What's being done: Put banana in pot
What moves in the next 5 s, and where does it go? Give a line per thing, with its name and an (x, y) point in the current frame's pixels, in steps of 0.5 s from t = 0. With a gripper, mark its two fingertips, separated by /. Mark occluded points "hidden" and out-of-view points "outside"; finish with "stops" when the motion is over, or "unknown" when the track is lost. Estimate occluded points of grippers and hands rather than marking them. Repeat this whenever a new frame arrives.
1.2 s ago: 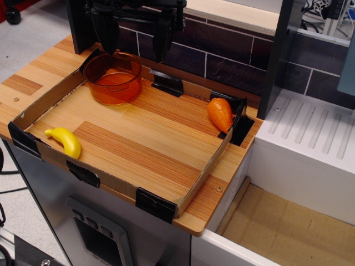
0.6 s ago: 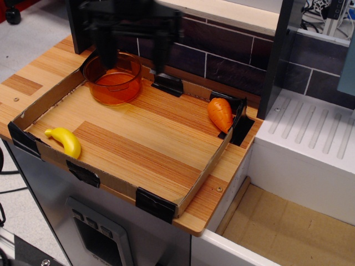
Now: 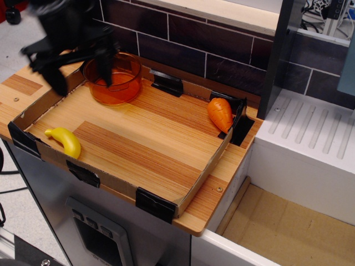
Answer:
yellow toy banana: (67, 141) (67, 141) (67, 141) (67, 141) (69, 140) (77, 126) (91, 99) (107, 71) (116, 58) (115, 69) (114, 79)
black robot gripper: (63, 95)/(109, 86) (57, 117)/(99, 103) (49, 136)/(92, 120) (52, 147)/(94, 132) (58, 151)/(90, 140) (67, 133)/(91, 127) (83, 106)/(105, 99) (100, 78)/(119, 71) (109, 60)/(130, 52) (104, 57)/(134, 46) (100, 55)/(139, 40)

